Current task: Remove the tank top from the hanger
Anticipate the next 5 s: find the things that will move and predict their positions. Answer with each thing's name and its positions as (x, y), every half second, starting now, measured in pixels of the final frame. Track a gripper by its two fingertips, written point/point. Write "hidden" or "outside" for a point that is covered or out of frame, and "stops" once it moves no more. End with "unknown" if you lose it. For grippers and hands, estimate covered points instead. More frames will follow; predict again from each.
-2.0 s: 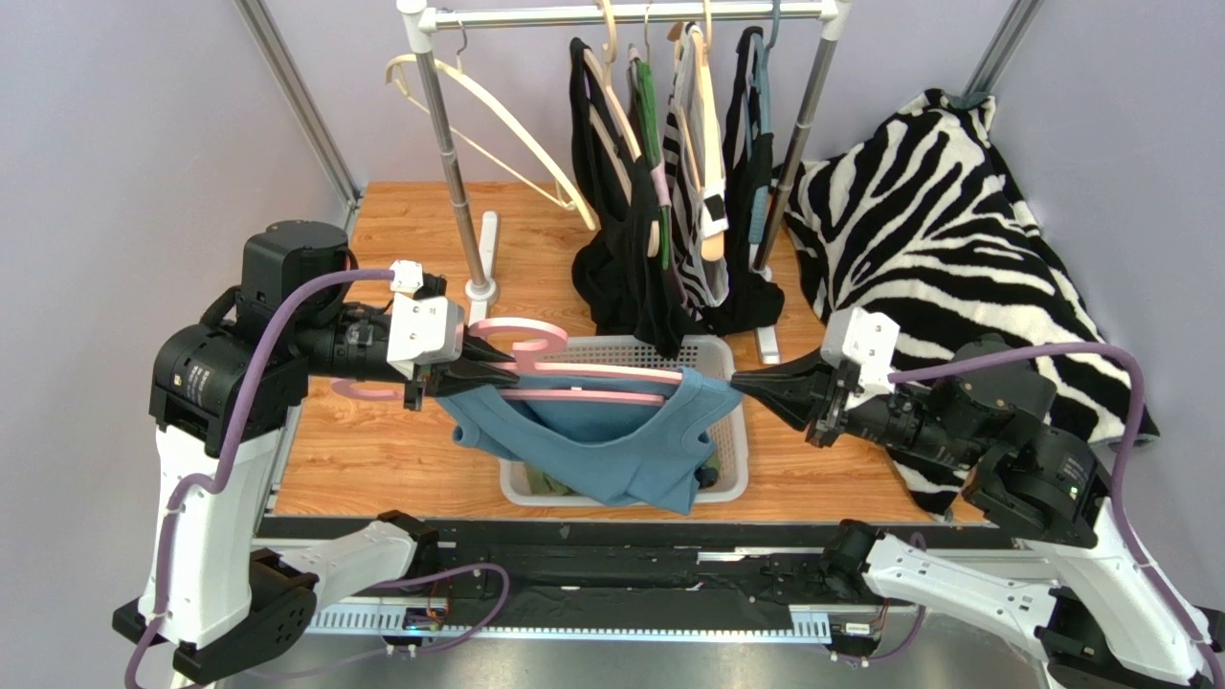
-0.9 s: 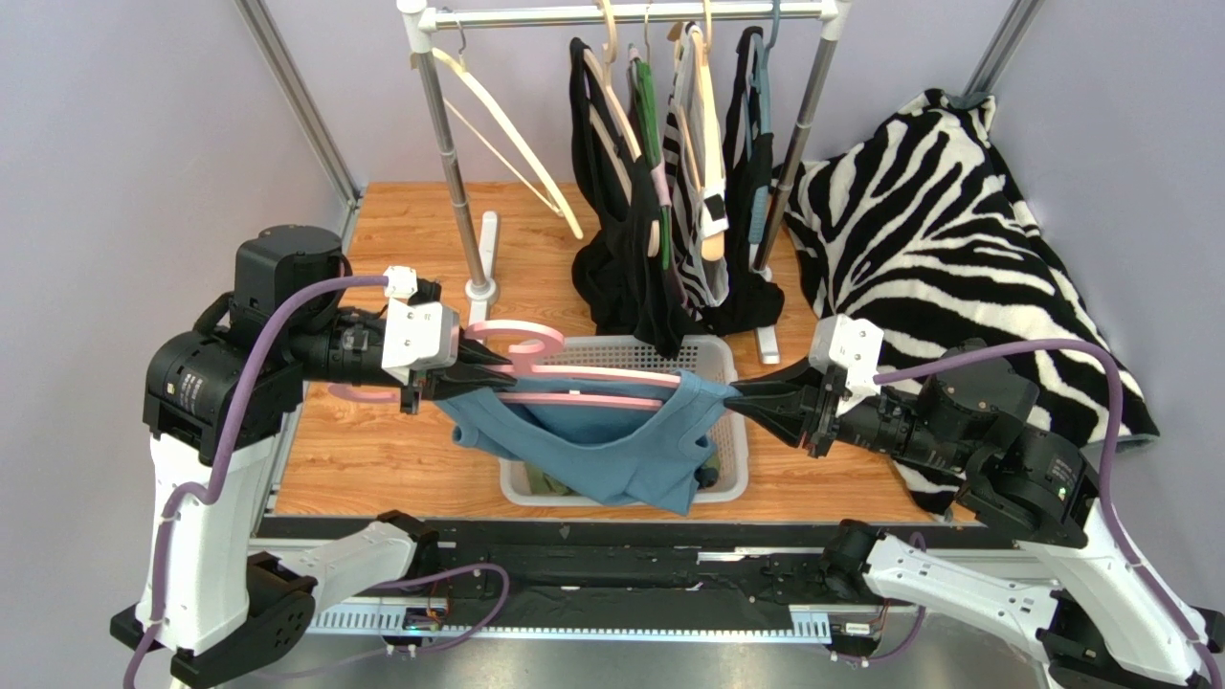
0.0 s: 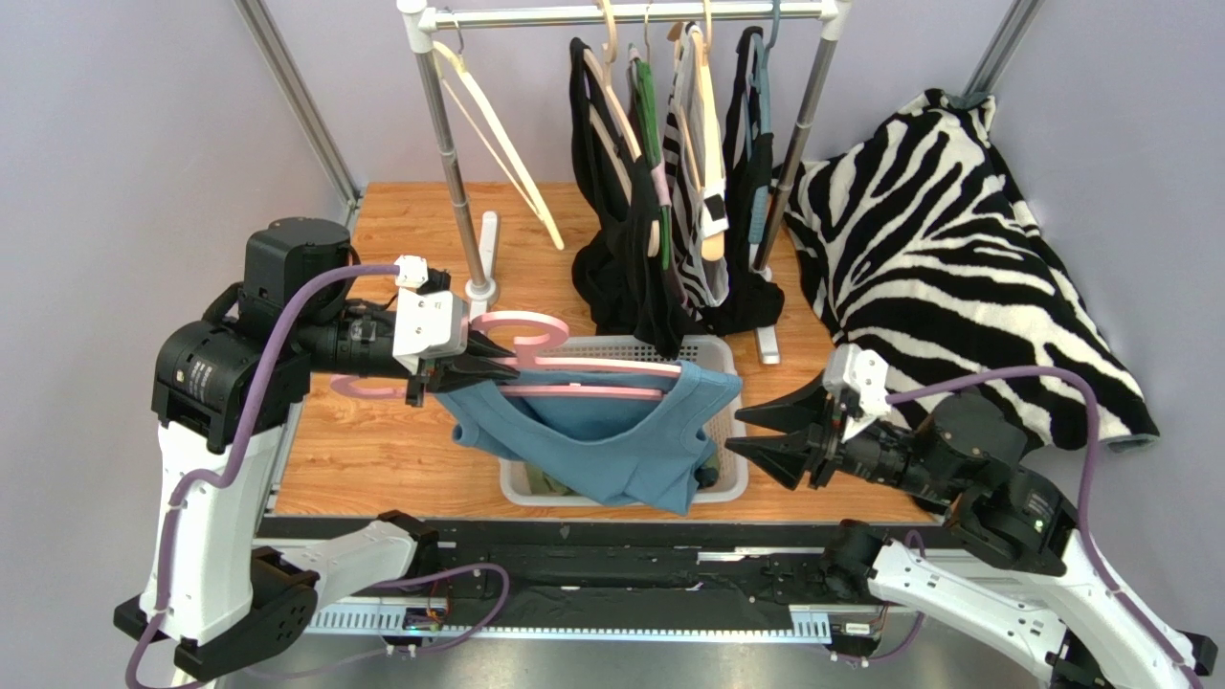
pink plastic hanger: (532, 369) (532, 369) (531, 369) (529, 369) (527, 370) (526, 370) (526, 371) (528, 368) (533, 358) (568, 342) (588, 346)
thin cream hanger: (496, 136) (492, 136) (489, 137) (484, 138) (482, 138) (478, 138) stops
robot's left gripper: (518, 367)/(518, 372) (518, 367)/(518, 371) (517, 367)/(517, 372) (516, 368)/(516, 372) (514, 370)/(514, 374) (514, 369)/(514, 374) (513, 371)/(513, 376) (513, 371)/(513, 375) (512, 358)/(512, 363) (562, 324)/(561, 328) (584, 338)/(584, 342)
robot's right gripper: (723, 441)/(732, 415) (685, 426)/(691, 404) (678, 414)/(679, 412) (693, 428)/(700, 409) (706, 420)/(714, 398) (685, 411)/(692, 392) (692, 393)/(692, 393) (771, 340)/(771, 340) (739, 372)/(743, 369) (789, 387)/(815, 354) (690, 367)/(705, 331)

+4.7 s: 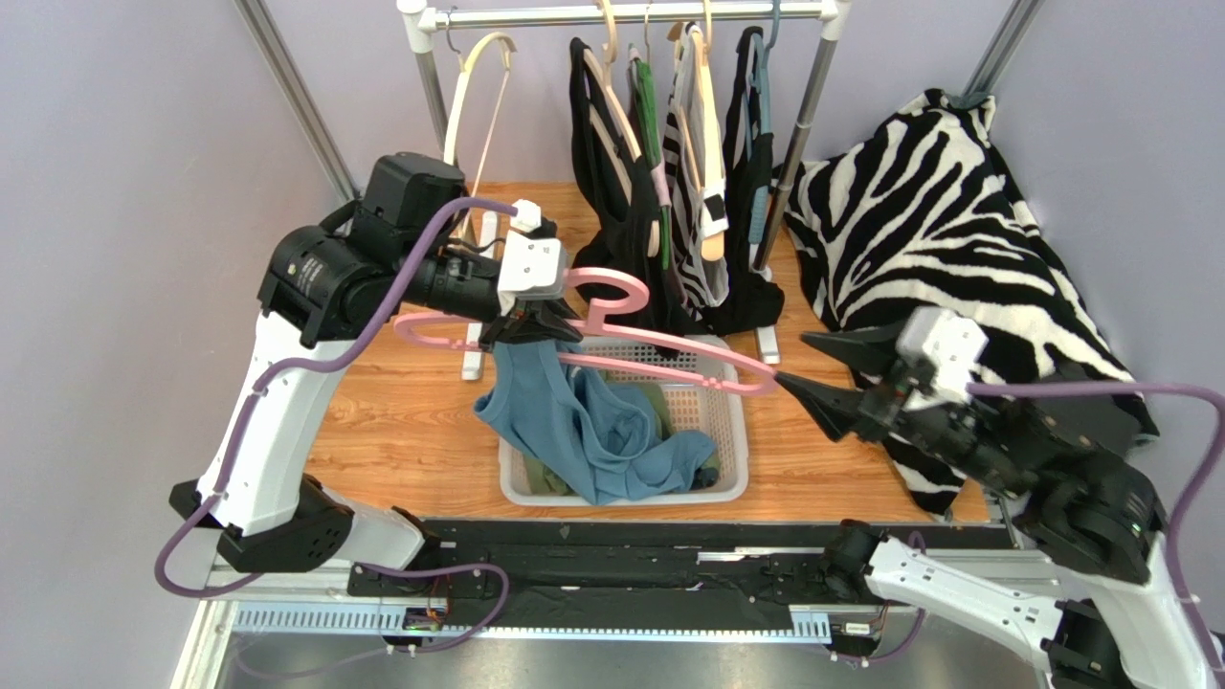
blue tank top: (586, 431) (586, 432) (584, 433) (585, 418) (586, 413) (586, 413) (594, 400) (589, 378) (591, 400) (597, 424) (604, 435)
pink plastic hanger: (588, 341) (588, 349) (588, 355) (610, 352) (616, 350) (616, 350) (644, 356) (720, 374) (753, 337) (708, 266) (673, 229)
robot's left gripper: (581, 332)/(581, 336) (585, 341)/(585, 345) (583, 343)/(582, 347) (522, 261)/(538, 325) (496, 291)/(516, 339) (539, 318)/(551, 358) (543, 316)/(543, 316) (495, 256)/(495, 256) (552, 286)/(552, 286) (576, 363)/(576, 364) (558, 386)/(572, 439)
robot's right gripper: (772, 371)/(796, 334) (691, 369)/(701, 342) (688, 373)/(688, 372) (706, 376)/(707, 375) (715, 377)/(715, 376) (710, 377)/(710, 376) (720, 379)/(720, 378) (802, 425)/(803, 424) (881, 421)/(882, 420) (787, 329)/(788, 328) (739, 281)/(739, 281)

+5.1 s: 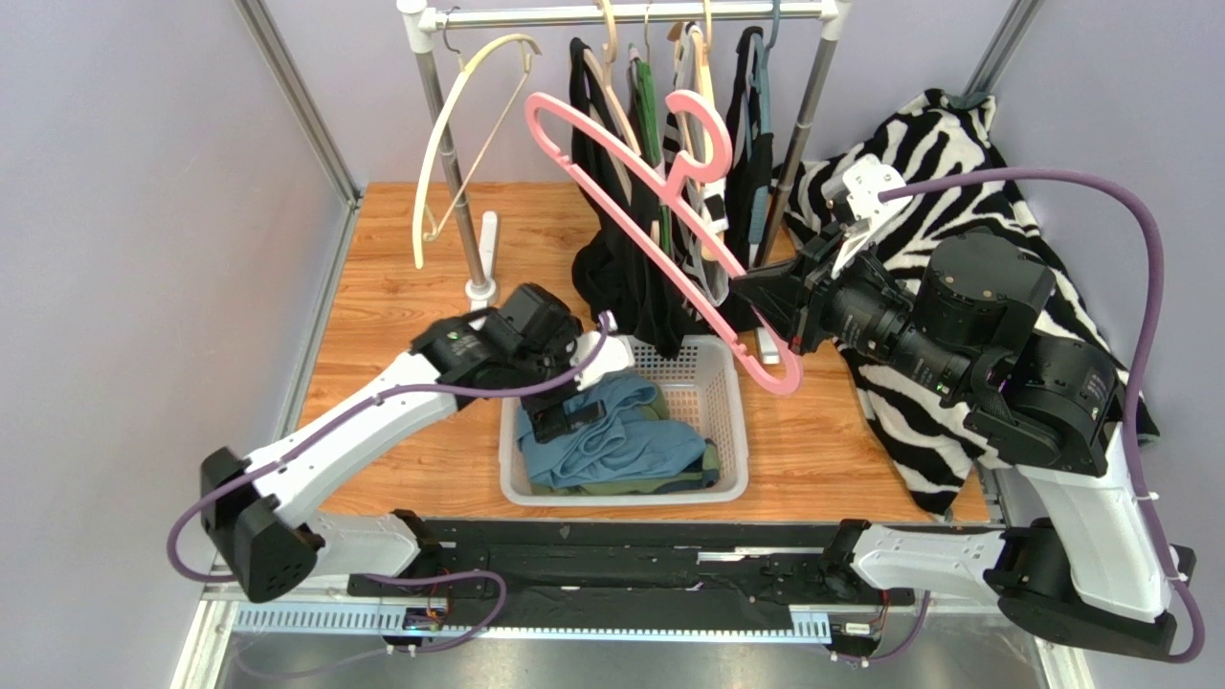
pink plastic hanger: (668, 224) (647, 178) (568, 154) (565, 122) (557, 106) (550, 96) (533, 92) (511, 105) (519, 123) stops
thin cream hanger: (467, 134) (469, 136) (469, 138) (480, 138) (488, 136) (492, 134) (492, 134) (480, 137) (473, 139) (474, 139) (487, 138)
robot's left gripper: (559, 375)/(574, 430) (480, 286)/(505, 367) (384, 243)/(435, 320) (385, 261)/(435, 337) (384, 269)/(433, 345) (393, 277)/(439, 352) (401, 275)/(446, 350) (414, 271)/(457, 346) stops
robot's right gripper: (739, 277)/(740, 277) (706, 228)/(707, 228) (605, 193)/(605, 192) (594, 169)/(595, 168) (578, 160)/(578, 160) (573, 144)/(573, 144) (557, 147)/(557, 146) (529, 158)/(529, 157) (530, 177)/(571, 161) (608, 113)/(663, 100) (606, 166)/(657, 152)

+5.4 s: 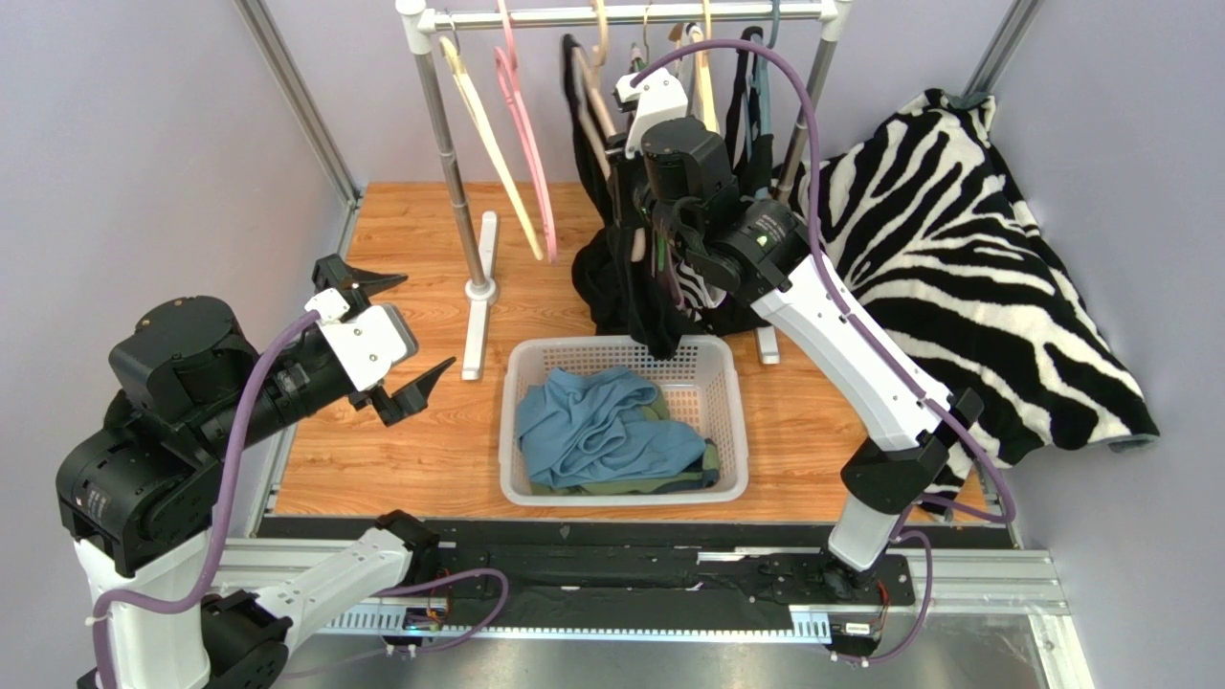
blue tank top: (603, 433) (603, 433) (603, 433) (603, 433) (605, 445) (605, 448) (605, 448) (605, 448) (605, 448) (599, 448) (551, 448)
black tank top: (620, 226) (610, 222) (612, 212) (632, 239) (686, 256) (706, 247) (706, 267) (674, 338) (644, 415) (635, 438) (588, 435)
beige wide hanger: (609, 130) (595, 130) (610, 117) (644, 153) (758, 164) (823, 132) (869, 137) (780, 212) (668, 337) (642, 402) (609, 399)
thin cream hanger: (490, 138) (488, 136) (493, 134) (495, 134) (488, 139) (475, 140) (467, 135) stops
white laundry basket: (624, 421) (624, 421) (624, 421) (624, 421) (626, 440) (626, 446) (626, 446) (626, 446) (626, 446) (620, 445) (572, 436)
robot's left gripper: (411, 279)/(456, 354) (413, 280)/(457, 355) (414, 278)/(458, 354) (416, 277)/(460, 353) (415, 274)/(460, 349) (415, 274)/(461, 349) (418, 276)/(463, 352) (457, 298)/(489, 371) (499, 350)/(518, 410) (516, 346)/(534, 402) (517, 344)/(535, 400)
robot's right gripper: (614, 182)/(624, 179) (615, 176)/(619, 175) (631, 155)/(635, 154) (698, 229)/(702, 228) (835, 296)/(838, 293) (890, 295)/(893, 290) (963, 279)/(965, 272) (826, 322)/(828, 318) (746, 407)/(748, 405) (704, 458)/(706, 456) (680, 454)/(682, 452)

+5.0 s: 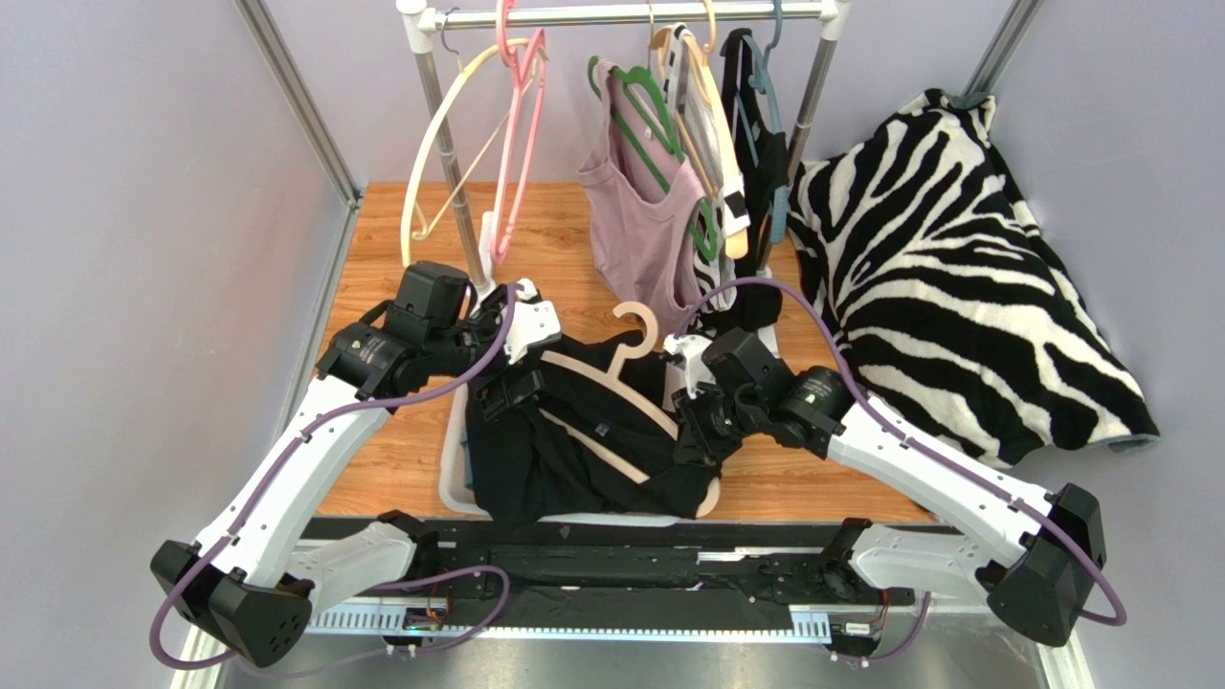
black tank top: (586, 436) (609, 419) (623, 408) (624, 407) (625, 402) (620, 402) (607, 417) (599, 429) (607, 418) (607, 402) (601, 402)
beige wide hanger: (605, 402) (643, 369) (664, 353) (659, 362) (645, 374) (627, 391) (614, 402) (613, 391) (620, 351) (607, 305) (581, 308)
white laundry basket: (569, 438) (600, 417) (615, 405) (616, 404) (619, 400) (612, 404) (597, 420) (591, 433) stops
robot's left gripper: (517, 344)/(535, 399) (503, 353)/(524, 406) (430, 343)/(459, 392) (429, 312)/(462, 351) (468, 326)/(493, 365) (489, 366)/(500, 413) (504, 406)/(507, 454) (526, 440)/(520, 488) (530, 400)/(528, 460) (465, 351)/(479, 434) (374, 280)/(430, 370)
robot's right gripper: (679, 457)/(681, 456) (717, 423)/(720, 421) (740, 406)/(743, 404) (725, 426)/(728, 424) (703, 432)/(706, 430) (684, 443)/(686, 440) (678, 481)/(680, 478) (682, 454)/(684, 450) (693, 413)/(695, 410) (712, 378)/(714, 374) (707, 337)/(709, 332)

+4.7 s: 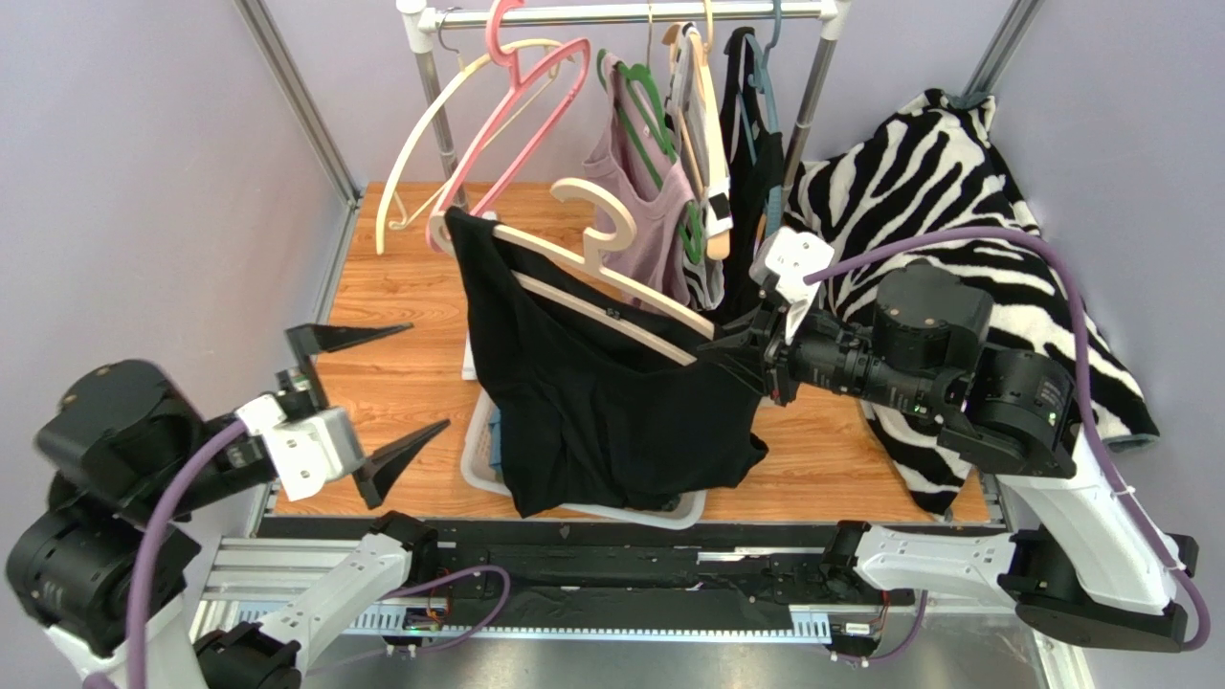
black tank top: (603, 394) (599, 408) (605, 424) (602, 426) (607, 423) (609, 423) (608, 419) (601, 422) (577, 426) (572, 419) (578, 413)
beige wide hanger: (595, 287) (571, 323) (558, 347) (548, 350) (549, 337) (546, 333) (542, 328) (530, 335) (529, 354) (519, 329) (513, 327)
robot's left gripper: (418, 326)/(452, 416) (409, 262)/(454, 353) (512, 282)/(517, 359) (537, 325)/(535, 354) (537, 326)/(534, 367) (533, 325)/(531, 362) (519, 322)/(519, 359) (485, 318)/(493, 354) (478, 313)/(488, 347) (458, 281)/(475, 311) (456, 299)/(473, 331)
robot's right gripper: (703, 346)/(705, 341) (699, 369)/(700, 364) (684, 378)/(684, 373) (666, 371)/(666, 366) (674, 359)/(675, 353) (677, 357)/(678, 352) (677, 342)/(695, 304) (734, 339)/(778, 288) (694, 383)/(725, 336) (687, 403)/(706, 366) (682, 357)/(686, 352)

